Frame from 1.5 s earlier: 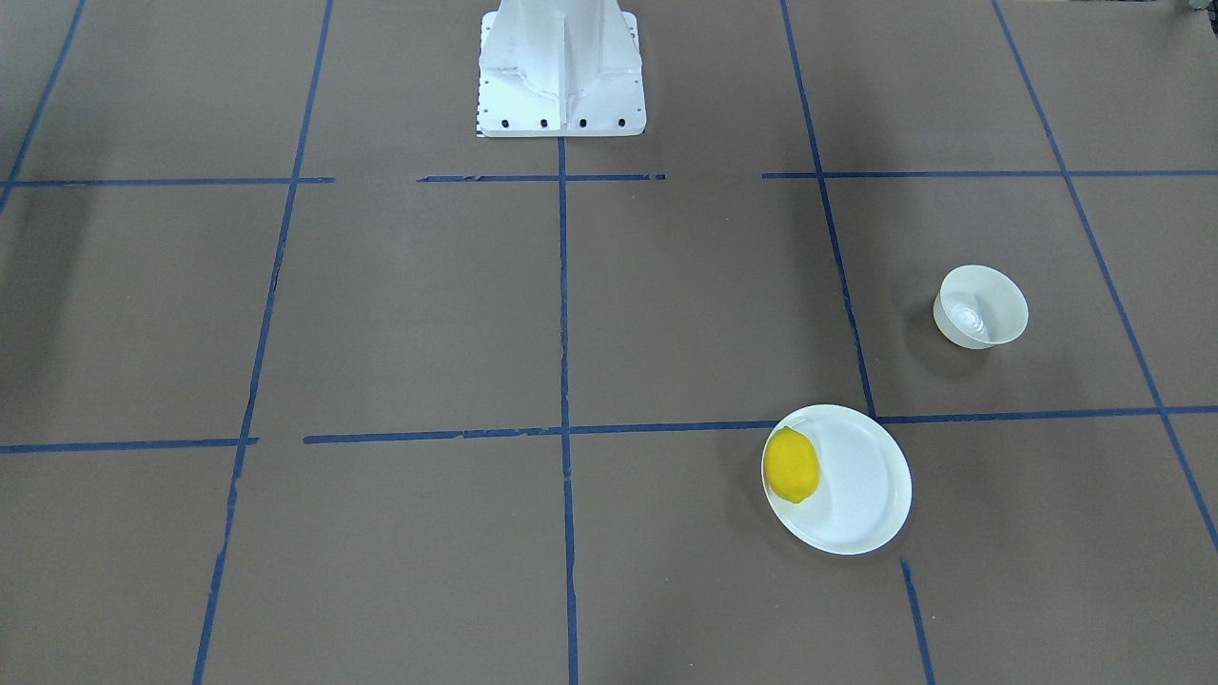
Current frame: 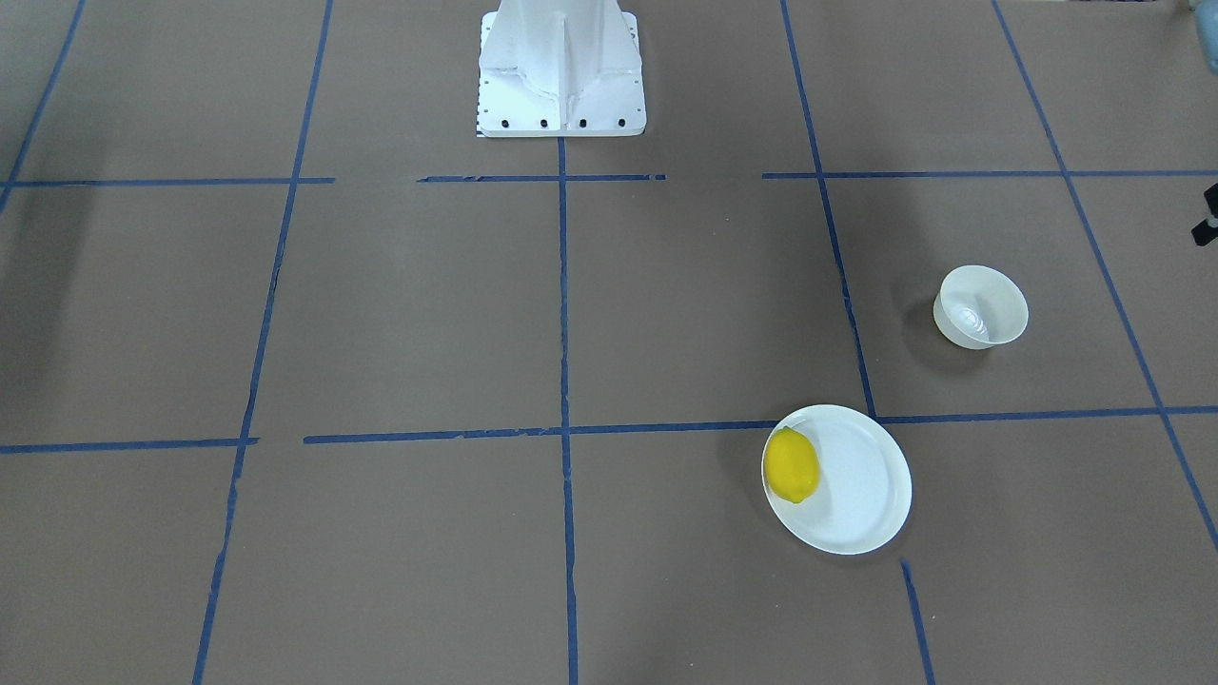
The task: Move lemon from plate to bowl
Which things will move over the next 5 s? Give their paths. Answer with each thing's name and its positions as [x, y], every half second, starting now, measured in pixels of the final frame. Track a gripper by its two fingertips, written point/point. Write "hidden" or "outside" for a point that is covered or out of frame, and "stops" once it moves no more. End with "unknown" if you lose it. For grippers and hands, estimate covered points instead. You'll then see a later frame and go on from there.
yellow lemon: [792, 464] [792, 464] [792, 464] [792, 464] [792, 464] [793, 467] [797, 474] [845, 448] [940, 386] [1031, 327] [1006, 313]
robot's left gripper: outside/[1198, 243] [1101, 337]/[1018, 321] [922, 399]/[847, 396] [856, 437]/[786, 445] [834, 462]/[766, 472] [821, 460]/[755, 469] [806, 463]/[758, 469] [852, 466]/[802, 473] [972, 402]/[920, 401] [1050, 326]/[999, 324] [1026, 308]/[981, 307]

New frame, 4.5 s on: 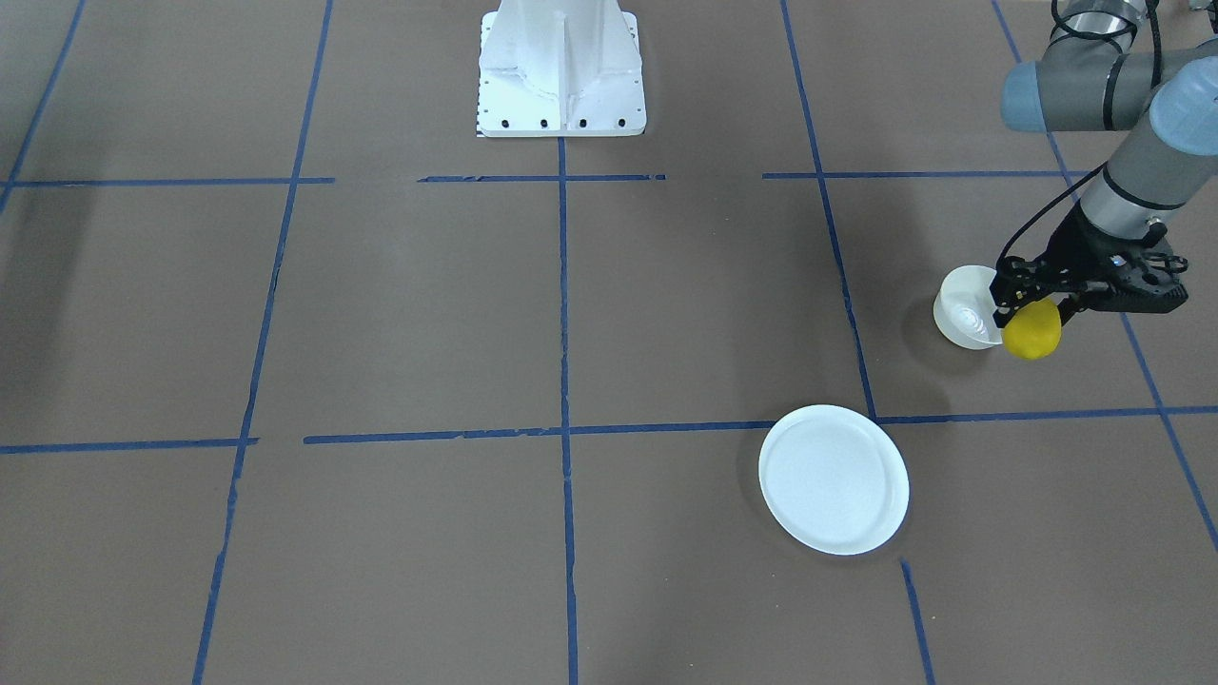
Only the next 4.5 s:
yellow lemon: [1032, 327] [1007, 313] [988, 305] [978, 306] stops
robot's left gripper: [1049, 328]/[998, 326] [1028, 309]/[983, 307] [1004, 304]/[960, 303] [1018, 297]/[959, 296] [1062, 292]/[999, 286] outside/[1172, 270] outside outside stops

